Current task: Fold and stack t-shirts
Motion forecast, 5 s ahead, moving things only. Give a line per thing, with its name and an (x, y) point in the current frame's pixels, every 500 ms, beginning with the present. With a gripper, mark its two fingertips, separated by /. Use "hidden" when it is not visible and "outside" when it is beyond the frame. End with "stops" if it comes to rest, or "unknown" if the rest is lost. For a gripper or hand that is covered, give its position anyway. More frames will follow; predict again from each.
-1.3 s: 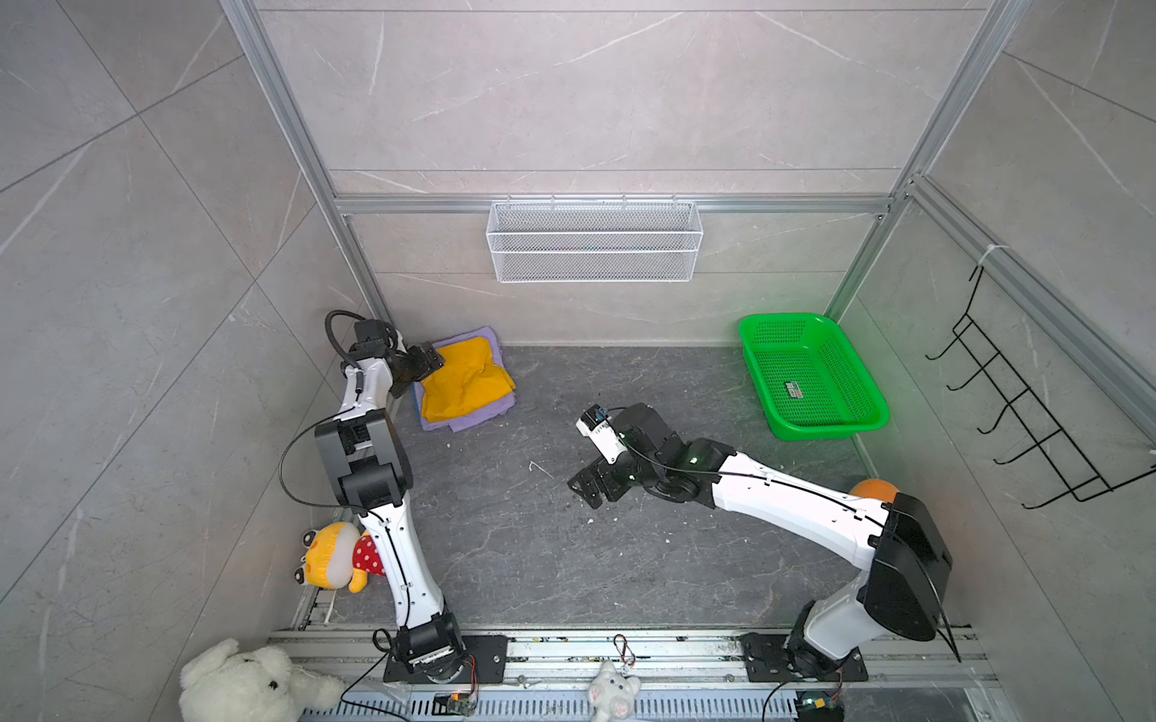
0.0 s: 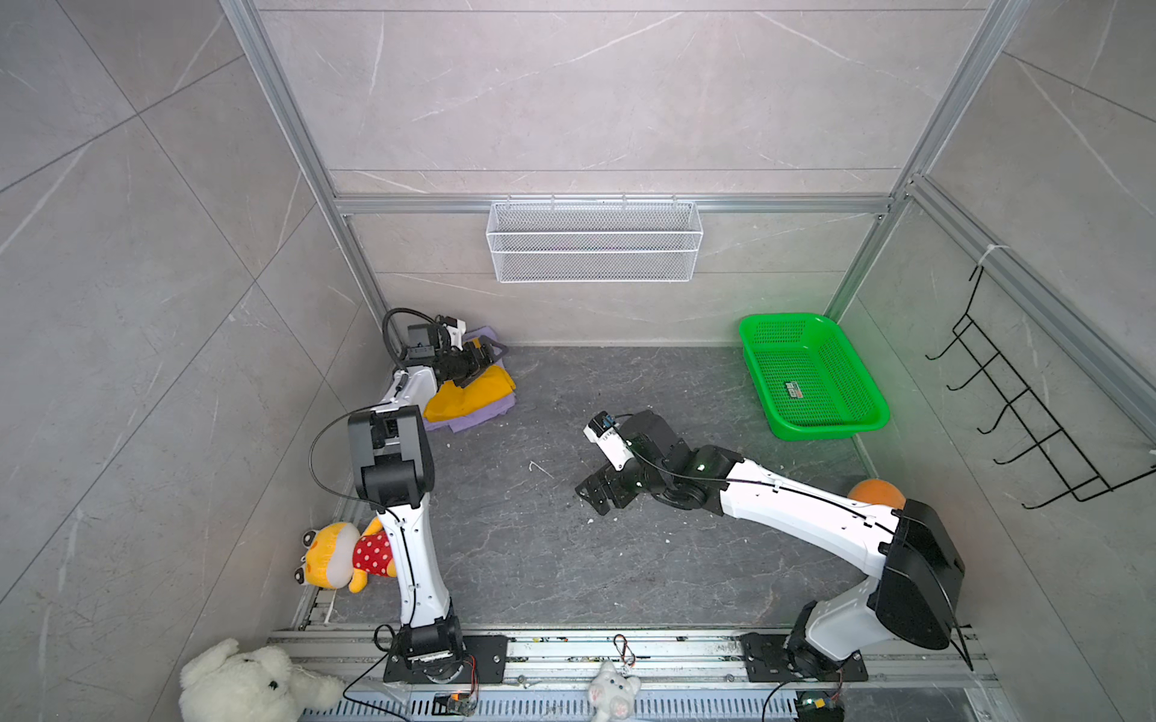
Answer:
left gripper: (500, 359)/(493, 347) (538, 381)/(536, 375) (521, 377)/(520, 366) (499, 462)/(496, 442) (487, 490)/(484, 468) (482, 484)/(480, 462) stops
right gripper: (576, 491)/(601, 514) (576, 491)/(601, 514) (590, 483)/(616, 510) (635, 471)/(653, 497) (688, 460)/(697, 483) (722, 451)/(724, 473) stops

